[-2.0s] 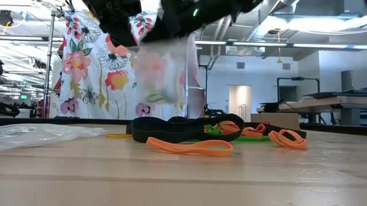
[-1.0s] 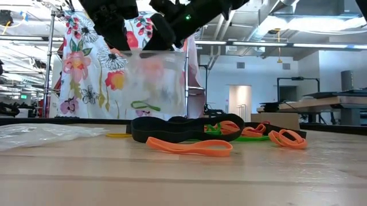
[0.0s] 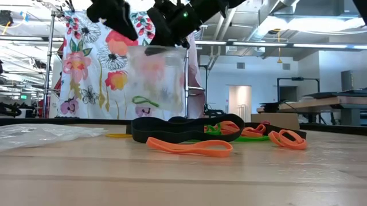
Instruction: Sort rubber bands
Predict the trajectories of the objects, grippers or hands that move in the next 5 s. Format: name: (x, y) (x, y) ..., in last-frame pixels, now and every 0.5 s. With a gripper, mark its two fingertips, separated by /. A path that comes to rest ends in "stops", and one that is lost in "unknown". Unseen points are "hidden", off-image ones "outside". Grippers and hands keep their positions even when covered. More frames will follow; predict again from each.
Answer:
small clear zip bag: (156, 78) (156, 73) (156, 74) (152, 72) (146, 69) (144, 67) (151, 68) (151, 66) (159, 61) (144, 73) (146, 68)
green rubber band: (145, 101) (145, 98) (147, 100) (140, 97) (130, 92) (130, 92) (138, 96) (132, 92) (147, 94) (143, 105) (148, 102)
robot's left gripper: (138, 38)/(135, 40) (143, 40)/(139, 46) (146, 49)/(142, 55) (144, 52)/(144, 52) (139, 36)/(139, 36) (133, 37)/(133, 37) (138, 35)/(138, 35) (143, 32)/(143, 32) (138, 31)/(138, 31) (121, 46)/(121, 46) (118, 47)/(118, 47)
robot's right gripper: (147, 54)/(147, 54) (147, 51)/(147, 51) (146, 50)/(146, 50) (146, 49)/(146, 49) (141, 43)/(141, 42) (140, 41)/(140, 40) (145, 34)/(144, 37) (145, 36)/(144, 40) (143, 36)/(143, 36) (149, 42)/(149, 42) (150, 43)/(150, 43)

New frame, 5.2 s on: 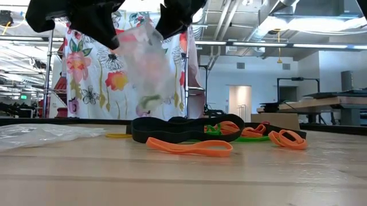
small clear zip bag: (146, 65) (202, 69) (244, 83) stops
green rubber band: (150, 101) (201, 95) (244, 105) (240, 105) stops
green rubber band: (213, 129) (213, 129) (213, 129) (213, 129) (213, 129) (213, 129) (213, 130) (213, 130) (212, 128) (205, 118) hidden
green rubber band: hidden hidden hidden hidden hidden hidden hidden hidden hidden (200, 122) (180, 124)
wide black rubber band: (169, 126) (169, 126) (169, 126) (169, 126) (169, 126) (169, 126) (169, 126) (169, 126) (171, 123) (175, 112) (156, 119)
robot's left gripper: (118, 47)/(115, 49) (120, 35)/(113, 39) (140, 40)/(131, 39) (173, 90)/(168, 95) (197, 102)/(193, 109) (200, 116)/(194, 124) (199, 118)/(194, 123) (204, 127)/(200, 132) (204, 126)/(203, 127) (196, 73)/(196, 73) (139, 56)/(139, 56)
robot's right gripper: (153, 44)/(153, 44) (189, 44)/(189, 44) (233, 53)/(233, 53) (231, 51)/(231, 51) stops

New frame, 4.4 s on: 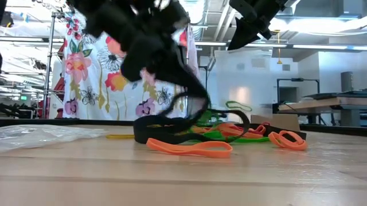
small clear zip bag: (244, 83) (244, 83) (244, 83) (244, 84) (244, 84) (244, 84) (243, 83) (233, 84) (204, 97) (192, 94) (194, 93)
green rubber band: (239, 106) (239, 106) (239, 107) (239, 107) (239, 108) (240, 108) (238, 107) (227, 108) (199, 120) (183, 121) (201, 113)
green rubber band: (205, 118) hidden hidden hidden hidden hidden hidden (152, 101) (173, 37) (192, 49) (181, 65)
green rubber band: (204, 121) (184, 124) (165, 127) (157, 128) stops
wide black rubber band: (192, 128) (187, 130) (182, 132) stops
wide black rubber band: (179, 110) (160, 118) (141, 125) (133, 128) stops
robot's left gripper: (201, 86)/(201, 86) (147, 57)/(147, 57) (135, 68)/(133, 72) (148, 107)/(145, 111) (145, 118)/(143, 121) (142, 123)/(140, 126) (144, 126)/(144, 126) (157, 97)/(157, 97) (180, 35)/(180, 35) (192, 50)/(192, 50) (181, 70)/(181, 70)
robot's right gripper: (229, 51)/(229, 51) (229, 52)/(229, 52) (229, 52)/(229, 52) (229, 51)/(229, 51) (229, 52)/(229, 52) (229, 52)/(229, 52) (228, 52)/(228, 52) (219, 52)/(219, 52) (181, 66)/(181, 66) (178, 64)/(178, 64) (179, 61)/(179, 61)

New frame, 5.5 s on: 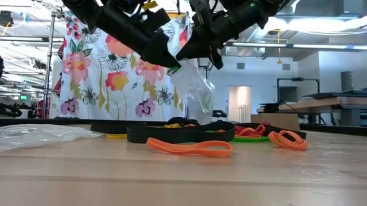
small clear zip bag: (193, 93) (193, 94) (200, 87) (208, 79) (208, 82) (204, 91) (190, 88) (180, 77) (177, 75) (177, 80) (188, 85)
green rubber band: (206, 103) (195, 118) (199, 111) (202, 103) (202, 106) (199, 117) (186, 113) (184, 101) (184, 99) (177, 103) (183, 109)
green rubber band: (174, 70) (185, 76) (197, 82) (209, 89) (213, 98) (212, 109) (195, 107) (187, 97) (184, 95) (179, 99) (192, 104)
green rubber band: (157, 128) (157, 128) (157, 128) (157, 128) (159, 93) (162, 34) (172, 27) (176, 48) (174, 53) (176, 63) (186, 102)
robot's left gripper: (181, 68)/(181, 68) (178, 60)/(180, 61) (154, 57)/(151, 57) (156, 127)/(155, 131) (146, 132)/(146, 132) (160, 50)/(160, 50) (177, 29)/(177, 29) (176, 49)/(176, 49) (173, 56)/(173, 56) (167, 33)/(170, 34) (153, 41)/(155, 41)
robot's right gripper: (178, 59)/(178, 59) (182, 64)/(182, 64) (197, 44)/(197, 44) (202, 44)/(202, 44) (201, 43)/(201, 43) (198, 51)/(198, 51) (171, 49)/(171, 49) (171, 42)/(171, 42) (169, 39)/(169, 39) (175, 52)/(175, 52) (181, 52)/(181, 52)

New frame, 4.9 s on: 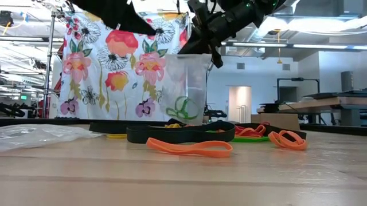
small clear zip bag: (184, 89) (206, 68) (221, 73) (216, 73) (212, 70) stops
green rubber band: (178, 114) (203, 90) (219, 97) (213, 96) (206, 94) (207, 94) (209, 94) (209, 94) stops
green rubber band: (188, 108) (212, 86) (231, 92) (225, 92) (218, 89) stops
green rubber band: (181, 107) (205, 84) (222, 90) (215, 91) (207, 90) stops
robot's left gripper: (153, 33)/(155, 35) (167, 58)/(168, 58) (180, 65)/(182, 66) (180, 68)/(181, 68) (179, 72)/(179, 71) (179, 71)/(179, 71) (176, 68)/(171, 65) (188, 113)/(188, 119) (184, 126)/(185, 132) (180, 131)/(180, 137) (191, 100)/(191, 100)
robot's right gripper: (179, 55)/(179, 55) (196, 36)/(196, 36) (208, 46)/(208, 46) (205, 43)/(205, 43) (203, 41)/(203, 41) stops

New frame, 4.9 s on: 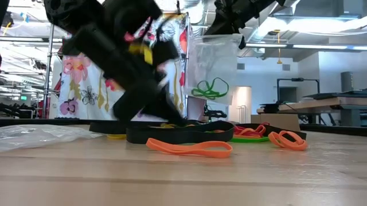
small clear zip bag: (212, 68) (216, 75) (215, 81) (209, 79) (202, 78) (197, 75) (202, 68) (211, 58) (211, 50) (223, 54) (229, 62)
green rubber band: (205, 94) (210, 99) (211, 106) (208, 103) (206, 100) (202, 97) (204, 93) (210, 84) (206, 74) (220, 82) (233, 85)
green rubber band: (219, 88) (225, 94) (225, 100) (217, 97) (209, 94) (203, 93) (210, 88) (220, 77) (215, 66) (231, 72) (243, 79)
green rubber band: (205, 89) (212, 95) (214, 103) (210, 100) (206, 96) (203, 94) (205, 90) (210, 80) (206, 71) (222, 77) (231, 81)
green rubber band: hidden (191, 58) (201, 29) (198, 38) (195, 48) (192, 53) (195, 49) (203, 45) (205, 41) (218, 64) (232, 78)
robot's left gripper: (185, 120)/(185, 120) (183, 46)/(183, 46) (199, 19)/(199, 19) (201, 47)/(201, 47) (196, 56)/(196, 56) (193, 52)/(193, 52) (184, 35)/(184, 40) (169, 26)/(169, 25) (164, 50)/(164, 50) (167, 47)/(167, 47) (186, 85)/(183, 86)
robot's right gripper: (203, 40)/(203, 40) (205, 43)/(205, 43) (200, 53)/(200, 53) (195, 45)/(195, 45) (194, 45)/(194, 45) (192, 41)/(192, 41) (195, 41)/(195, 41) (206, 30)/(206, 30) (205, 25)/(205, 25) (212, 35)/(212, 35) (215, 41)/(215, 41)

